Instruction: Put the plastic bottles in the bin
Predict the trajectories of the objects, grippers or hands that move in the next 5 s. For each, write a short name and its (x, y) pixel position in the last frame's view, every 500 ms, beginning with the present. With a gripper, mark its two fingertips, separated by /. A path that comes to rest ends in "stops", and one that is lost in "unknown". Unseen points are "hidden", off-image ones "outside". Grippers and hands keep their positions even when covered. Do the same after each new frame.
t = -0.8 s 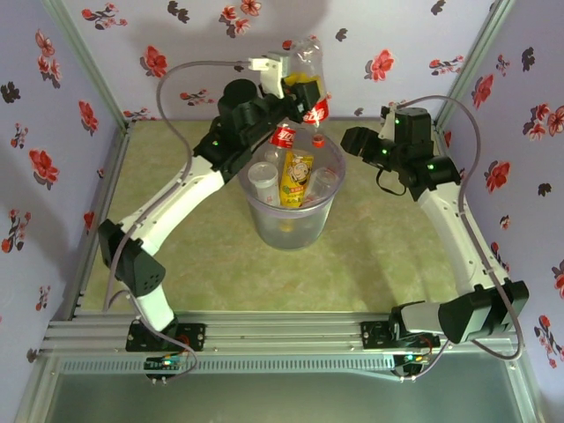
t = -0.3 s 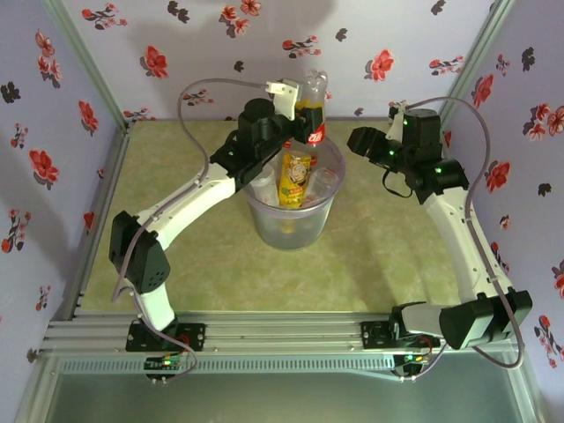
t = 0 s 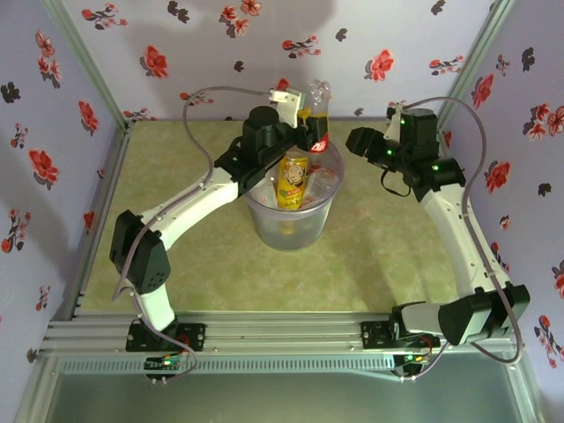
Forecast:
clear bottle with red label: (318, 121) (318, 141) (318, 144) (317, 151) (316, 157) (316, 163) stops
robot's left gripper: (311, 111)/(326, 116) (311, 108)/(338, 119) (320, 78)/(335, 83) (323, 114)/(328, 115) (315, 131)/(325, 135) (291, 97)/(313, 105) (197, 141)/(225, 139) (149, 199)/(183, 191) (149, 202)/(181, 196) stops
robot's right gripper: (350, 139)/(367, 147) (343, 129)/(359, 137) (339, 125)/(355, 132) (343, 130)/(359, 137) (343, 132)/(359, 140) (343, 133)/(359, 140) (373, 143)/(394, 153) (387, 188)/(417, 199) (392, 198)/(422, 209) (388, 194)/(418, 204) (385, 196)/(415, 204)

